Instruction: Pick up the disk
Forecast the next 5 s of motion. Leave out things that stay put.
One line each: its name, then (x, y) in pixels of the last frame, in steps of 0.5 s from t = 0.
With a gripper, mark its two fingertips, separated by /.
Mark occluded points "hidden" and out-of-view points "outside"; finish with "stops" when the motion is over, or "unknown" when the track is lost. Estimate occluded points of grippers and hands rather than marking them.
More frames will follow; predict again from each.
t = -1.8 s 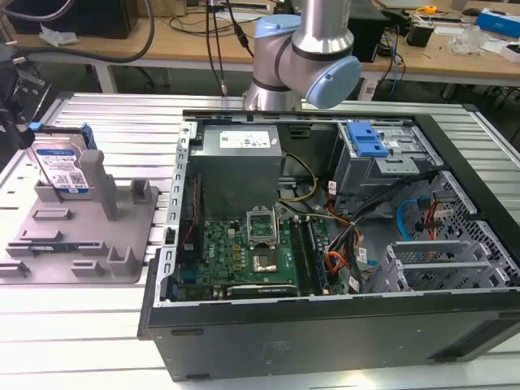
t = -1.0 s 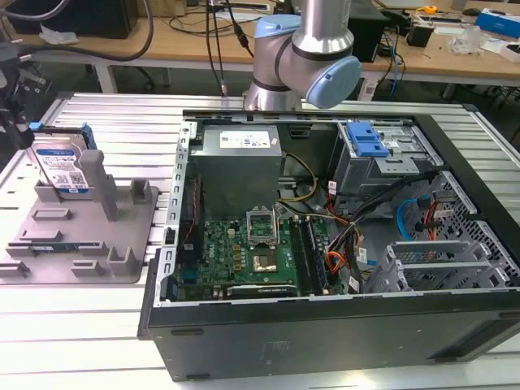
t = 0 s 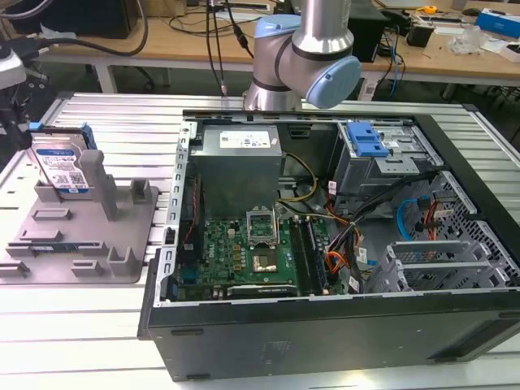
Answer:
black two-finger gripper: (28, 145)/(22, 149) (28, 146)/(21, 149) (28, 147)/(20, 149) (34, 144)/(12, 152) (40, 141)/(3, 154) (40, 141)/(5, 155) (39, 140)/(7, 156) (37, 139)/(10, 157) (35, 138)/(13, 158) stops

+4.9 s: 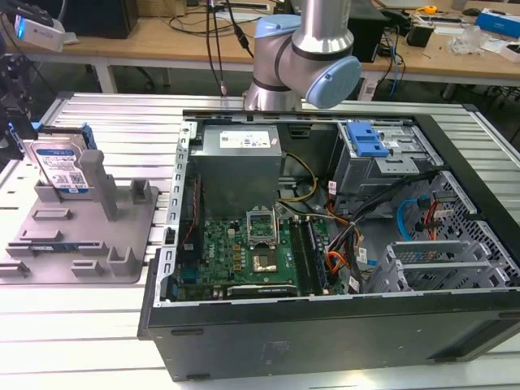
black two-finger gripper: (33, 137)/(17, 158) (33, 136)/(18, 157) (33, 134)/(19, 155) (33, 129)/(18, 151) (32, 122)/(17, 144) (30, 111)/(14, 131) (30, 101)/(13, 121) (31, 104)/(15, 123) (33, 106)/(17, 125) (34, 109)/(19, 128) (36, 112)/(22, 131)

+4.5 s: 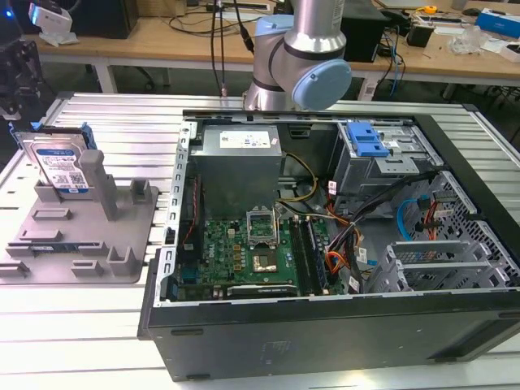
black two-finger gripper: (34, 109)/(19, 128) (36, 112)/(22, 131) (39, 116)/(24, 134) (40, 119)/(27, 138) (42, 123)/(30, 142) (44, 127)/(32, 145) (45, 129)/(33, 147) (47, 132)/(34, 149) (48, 134)/(36, 151) stops

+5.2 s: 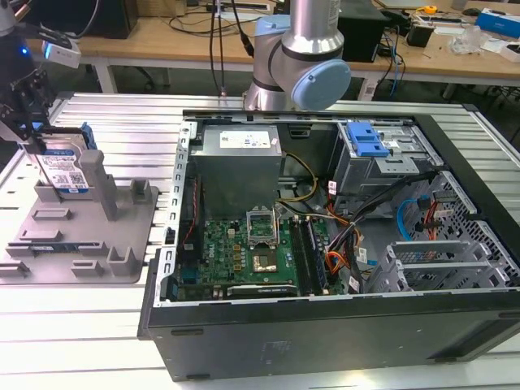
hard disk in blue caddy: (62, 163) (62, 163) (62, 163) (62, 162) (62, 162) (62, 161) (62, 161) (62, 161) (61, 159) (58, 151) (53, 138)
black two-finger gripper: (49, 136)/(37, 154) (49, 136)/(37, 154) (49, 137)/(37, 154) (47, 140)/(38, 153) (44, 145)/(38, 153) (44, 145)/(38, 153) (44, 145)/(39, 153) (44, 144)/(39, 152) (42, 142)/(37, 151) (37, 133)/(32, 142) (29, 117)/(24, 127)

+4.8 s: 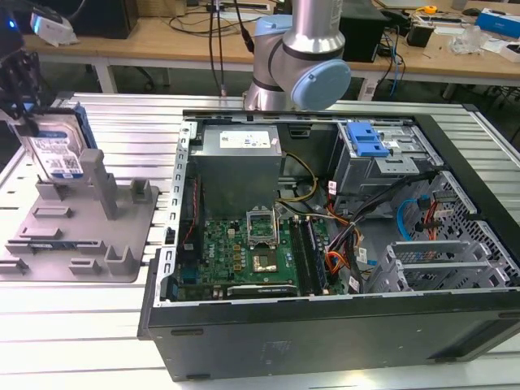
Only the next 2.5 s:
hard disk in blue caddy: (56, 146) (49, 126) (42, 108) (35, 91) (29, 73) (28, 70)
black two-finger gripper: (33, 127)/(28, 136) (22, 103)/(17, 113) (12, 83)/(6, 93) outside outside outside

